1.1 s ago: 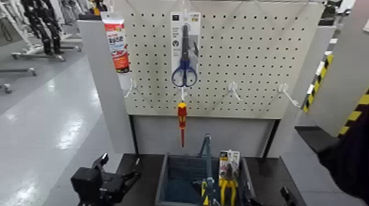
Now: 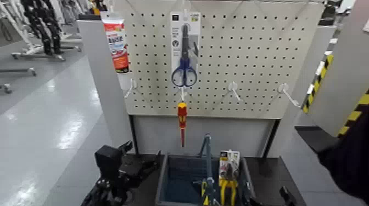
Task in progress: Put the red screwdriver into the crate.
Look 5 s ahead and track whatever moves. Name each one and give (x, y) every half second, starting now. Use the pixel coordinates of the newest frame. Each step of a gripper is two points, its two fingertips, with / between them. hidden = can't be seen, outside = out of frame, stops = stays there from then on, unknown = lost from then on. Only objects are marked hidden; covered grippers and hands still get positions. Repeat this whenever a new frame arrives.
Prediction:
red screwdriver: (182, 123) (182, 123) (182, 123) (182, 123) (182, 123) (183, 123) (185, 125) (185, 125) (184, 125) (183, 125) (184, 138)
robot's left gripper: (132, 145)/(159, 154) (147, 134)/(171, 145) (155, 124)/(177, 137) (164, 116)/(184, 130) (171, 110)/(190, 124) (177, 109)/(194, 122) (187, 111)/(193, 115) (187, 111)/(191, 114) (188, 110)/(192, 113) (185, 111)/(190, 114) (188, 119)/(193, 123)

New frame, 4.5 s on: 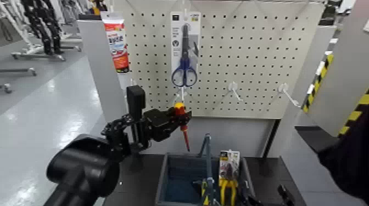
red screwdriver: (183, 125) (184, 138) (185, 150) (186, 162) (183, 173) (179, 183) (175, 194) hidden hidden hidden hidden
robot's left gripper: (185, 111)/(190, 114) (188, 119)/(193, 123) (185, 134)/(190, 137) (186, 147)/(190, 149) (192, 155)/(197, 157) (194, 158)/(200, 160) (180, 153)/(197, 157) (172, 142)/(194, 150) (155, 137)/(181, 147) (131, 144)/(161, 152) (114, 157)/(148, 162)

